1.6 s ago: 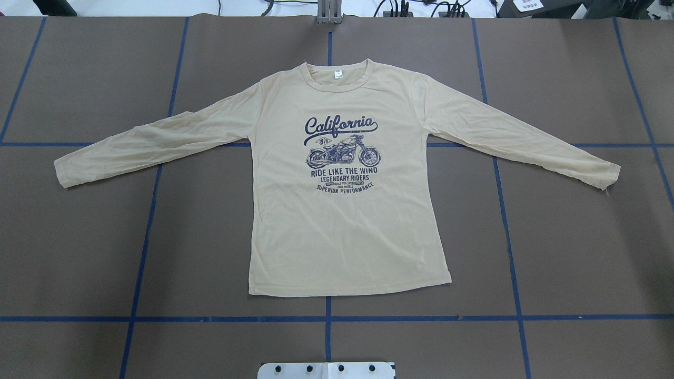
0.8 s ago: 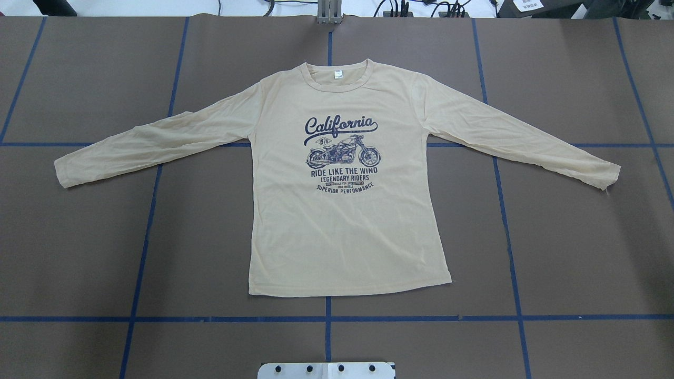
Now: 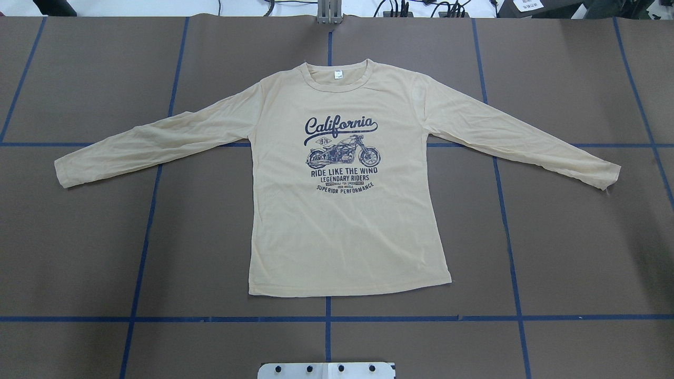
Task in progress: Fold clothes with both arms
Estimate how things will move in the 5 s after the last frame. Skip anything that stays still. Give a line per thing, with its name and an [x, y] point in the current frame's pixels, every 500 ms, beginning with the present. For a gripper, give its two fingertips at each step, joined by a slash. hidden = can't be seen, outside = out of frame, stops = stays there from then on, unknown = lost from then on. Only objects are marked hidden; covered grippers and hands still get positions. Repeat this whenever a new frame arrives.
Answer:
robot's right gripper: outside [624, 155]/[659, 159] [604, 158]/[639, 162] [605, 163]/[640, 168] [603, 160]/[639, 165] [601, 157]/[636, 163] [603, 160]/[634, 165] [603, 163]/[631, 167] [612, 167]/[614, 167] [598, 149]/[598, 150] [518, 108]/[518, 108]

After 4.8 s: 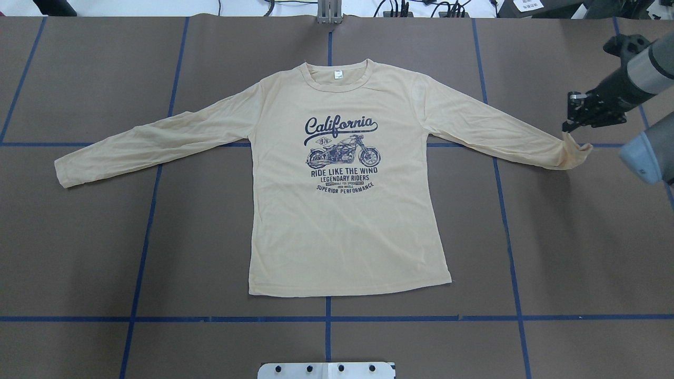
cream long-sleeve printed shirt: [338, 172] [329, 173] [319, 175] [314, 176] stops
robot's left gripper: outside outside outside outside outside outside outside [9, 111]/[42, 120] [31, 134]/[61, 143] [31, 151]/[60, 161] [38, 153]/[64, 162]
robot's right gripper: [563, 128]/[564, 129] [454, 97]/[455, 97] [320, 77]/[321, 78] [247, 89]/[248, 89] [222, 98]/[222, 98] [221, 68]/[236, 77] [230, 43]/[260, 66] [329, 63]/[358, 89] [425, 75]/[456, 101] [447, 80]/[478, 105] [446, 79]/[478, 105]

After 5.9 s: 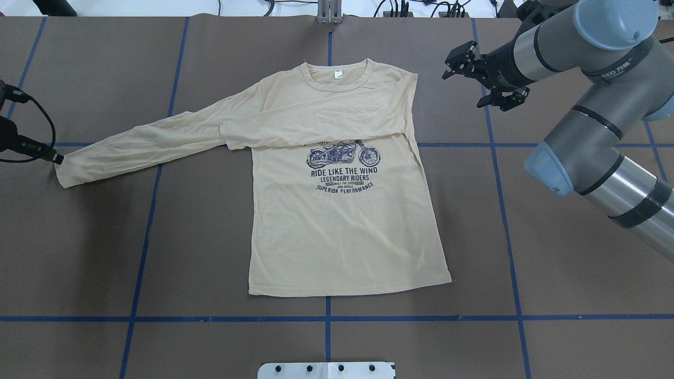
cream long-sleeve printed shirt: [312, 177] [312, 177] [312, 177] [316, 177] [327, 177] [338, 180] stops
robot's left gripper: [51, 157]/[62, 161] [54, 160]/[65, 163] [63, 165]/[66, 166] [90, 155]/[90, 155] [187, 126]/[188, 126] [318, 96]/[319, 96] [391, 76]/[392, 75] [405, 87]/[405, 87] [413, 91]/[426, 80] [418, 88]/[441, 70] [380, 110]/[404, 95]
robot's right gripper: [445, 77]/[477, 103] [446, 77]/[477, 102] [445, 76]/[477, 102] [454, 77]/[486, 103] [516, 82]/[550, 103] [582, 95]/[619, 109] [592, 101]/[629, 114] [592, 102]/[628, 115] [590, 102]/[627, 116] [548, 116]/[580, 134] [479, 163]/[509, 186]

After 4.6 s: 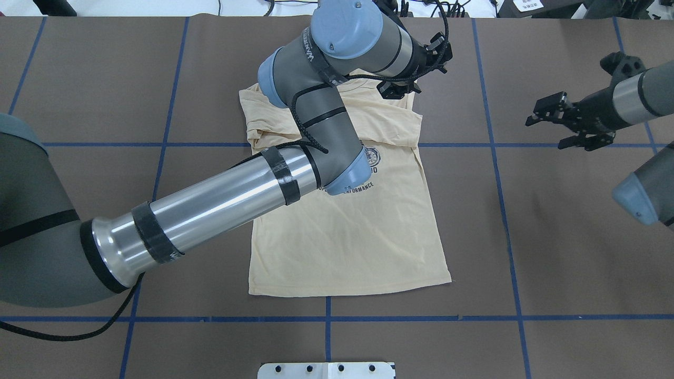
robot's left gripper: [418, 90]/[441, 71] [355, 116]/[379, 104] [249, 129]/[272, 123] [225, 132]/[248, 128] stops
robot's right gripper: [527, 125]/[557, 145] [463, 180]/[494, 204] [425, 247]/[456, 273] [436, 265]/[465, 292] [435, 267]/[463, 293] [435, 269]/[461, 293] [435, 269]/[461, 293] [437, 271]/[457, 289] [445, 279]/[445, 279] stops

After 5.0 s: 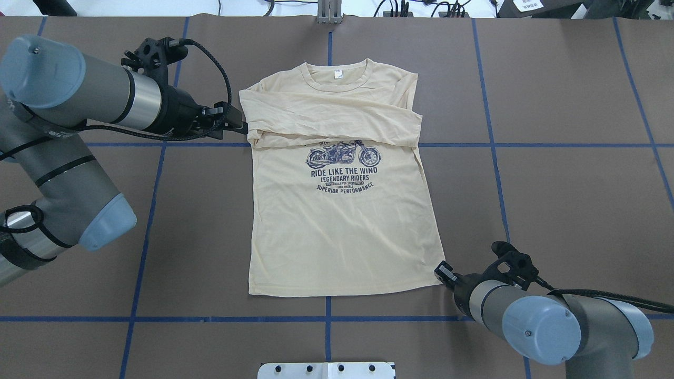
robot's left gripper: [224, 134]/[247, 129] [224, 134]/[247, 130] [223, 135]/[246, 130] [223, 137]/[246, 131] [215, 164]/[238, 155] [234, 237]/[258, 226] [246, 301]/[268, 291] [245, 304]/[266, 295] [247, 303]/[266, 295] [252, 302]/[267, 296] [264, 299]/[264, 299]
robot's right gripper: [443, 277]/[448, 281] [437, 272]/[456, 289] [440, 273]/[454, 286] [446, 279]/[446, 279] [449, 286]/[450, 286] [459, 296]/[460, 296] stops

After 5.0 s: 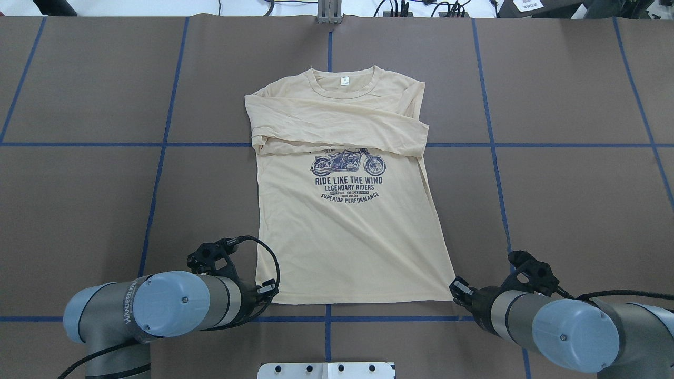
cream long-sleeve printed shirt: [347, 188] [346, 195] [345, 211] [348, 222] [347, 188] [345, 165] [345, 161] [345, 157] stops
robot's left gripper: [263, 299]/[264, 299] [257, 303]/[257, 303] [228, 311]/[228, 311] [226, 312]/[227, 312] [259, 215]/[259, 215] [240, 147]/[240, 147] [243, 121]/[243, 121] [252, 110]/[253, 110] stops
robot's right gripper: [458, 298]/[458, 298] [452, 306]/[452, 307] [453, 333]/[454, 333] [471, 331]/[471, 331] [453, 246]/[454, 247] [455, 155]/[455, 155] [449, 122]/[450, 123] [434, 116]/[435, 117] [429, 120]/[429, 120] [429, 119]/[429, 120] [425, 115]/[428, 117]

